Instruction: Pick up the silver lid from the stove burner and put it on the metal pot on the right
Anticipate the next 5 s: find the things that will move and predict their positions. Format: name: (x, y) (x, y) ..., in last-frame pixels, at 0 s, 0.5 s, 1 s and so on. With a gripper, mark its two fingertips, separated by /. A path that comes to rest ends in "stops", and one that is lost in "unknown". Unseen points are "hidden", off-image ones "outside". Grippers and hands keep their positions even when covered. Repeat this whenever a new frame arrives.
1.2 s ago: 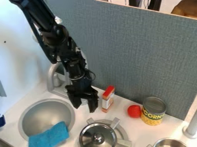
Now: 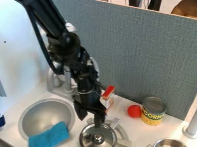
silver lid with knob: (98, 138) (98, 138) (98, 138) (98, 138) (99, 138) (102, 141) (129, 143) (151, 145) (162, 146) (164, 146) (168, 146)
black robot gripper: (82, 120)/(98, 127) (90, 126)/(106, 138) (90, 131)/(105, 144) (91, 137)/(103, 146) (95, 141)/(102, 146) (99, 145)/(105, 146) (126, 146)/(133, 146) outside outside outside outside

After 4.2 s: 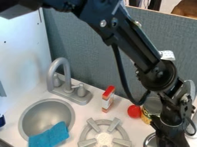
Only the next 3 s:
silver lid with knob: (162, 145) (166, 146) (169, 146) (172, 146) (175, 146) (177, 146) (178, 146)

